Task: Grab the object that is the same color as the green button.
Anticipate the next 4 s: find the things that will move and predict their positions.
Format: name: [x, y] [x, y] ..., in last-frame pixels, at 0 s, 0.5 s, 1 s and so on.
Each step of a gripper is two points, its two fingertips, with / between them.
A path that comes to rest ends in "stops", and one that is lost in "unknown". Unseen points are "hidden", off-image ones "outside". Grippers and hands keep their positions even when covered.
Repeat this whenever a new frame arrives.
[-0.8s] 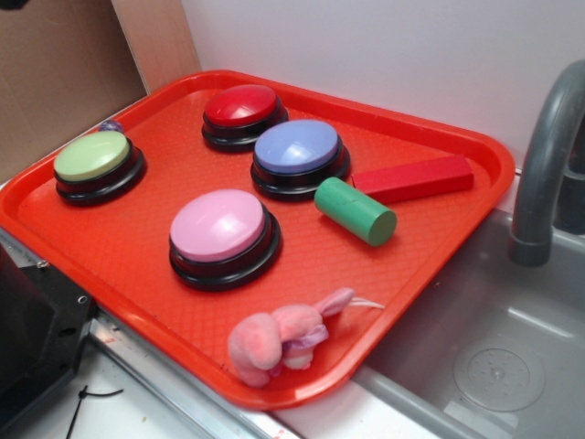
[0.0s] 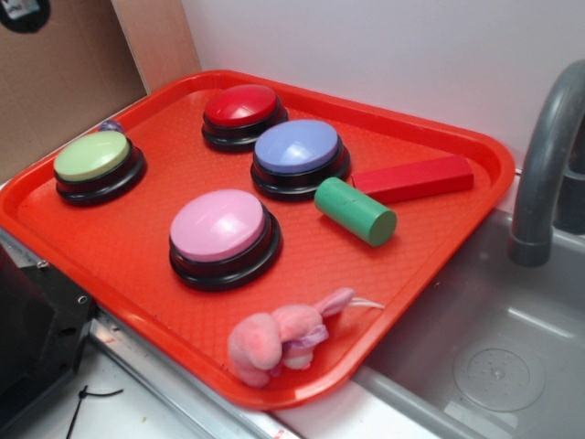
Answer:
green cylinder block: [356, 211] [356, 211] [356, 211] [356, 211] [356, 211] [355, 212] [355, 213] [306, 153] [258, 91]
robot's right gripper: outside/[49, 16] [174, 7]/[150, 55] [296, 68]/[243, 127] [353, 130]/[301, 179] [387, 177]/[331, 221] [402, 212]/[347, 251] [400, 217]/[361, 243] [378, 190]/[341, 217] [233, 46]/[212, 71]

